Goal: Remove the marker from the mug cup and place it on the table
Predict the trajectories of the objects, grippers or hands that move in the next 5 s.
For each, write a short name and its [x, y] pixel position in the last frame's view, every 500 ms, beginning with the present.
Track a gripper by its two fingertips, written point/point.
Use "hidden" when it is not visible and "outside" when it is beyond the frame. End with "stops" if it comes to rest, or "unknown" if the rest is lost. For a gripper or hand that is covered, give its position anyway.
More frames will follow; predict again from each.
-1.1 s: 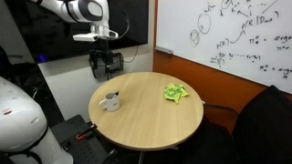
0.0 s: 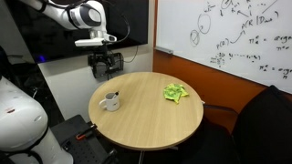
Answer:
gripper: [110, 74]/[96, 73] [112, 78]/[99, 81] [116, 79]/[104, 83] [116, 78]/[106, 83] [113, 79]/[106, 84] [112, 83]/[107, 88] [110, 87]/[109, 89] [110, 91]/[108, 93] [111, 92]/[110, 95] [115, 95]/[114, 98] [114, 95]/[113, 97]

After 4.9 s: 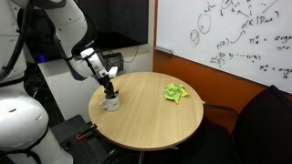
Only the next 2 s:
marker with black cap: [113, 98] [111, 92] [113, 82] [118, 80] [121, 86]
gripper: [114, 96]/[114, 97] [112, 90]/[112, 92] [114, 79]/[114, 80] [119, 73]/[118, 75] [121, 87]/[120, 89]

